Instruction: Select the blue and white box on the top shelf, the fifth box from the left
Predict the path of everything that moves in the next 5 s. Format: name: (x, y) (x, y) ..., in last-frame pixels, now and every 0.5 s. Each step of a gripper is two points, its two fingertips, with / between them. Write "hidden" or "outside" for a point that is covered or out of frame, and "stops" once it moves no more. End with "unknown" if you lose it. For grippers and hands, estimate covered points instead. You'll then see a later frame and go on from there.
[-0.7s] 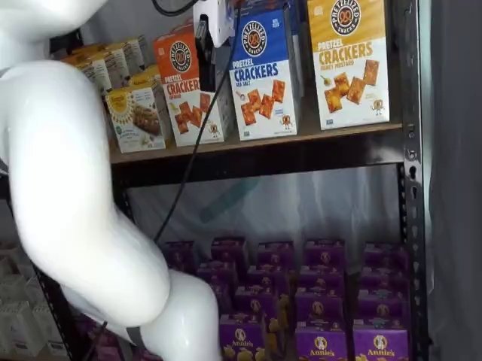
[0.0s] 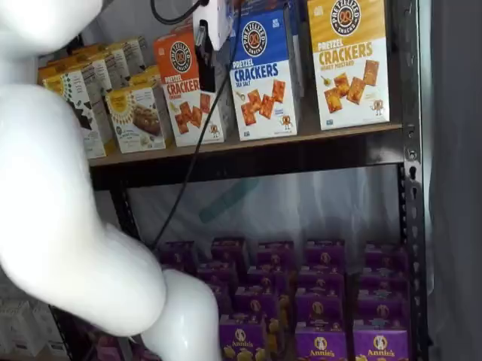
black two-finger gripper: (207, 92)/(213, 88) (208, 70)/(214, 69) (212, 52)/(218, 53) (220, 42)/(225, 43) (225, 36)/(230, 36) (232, 34)/(237, 35) (239, 40)/(245, 41) (242, 44)/(248, 46) (244, 46)/(249, 47) (244, 48)/(249, 48) (244, 50)/(249, 48)

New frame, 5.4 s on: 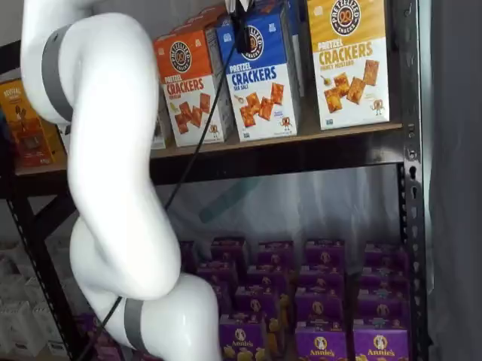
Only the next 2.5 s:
blue and white pretzel crackers box: (260, 77) (260, 77) (260, 77) (257, 79) (252, 85) (250, 89)
black two-finger gripper: (244, 52)/(249, 49) (244, 52)/(249, 49) (244, 53)/(249, 50) (241, 54)/(246, 51) (235, 61)/(241, 58) (230, 68)/(236, 64)

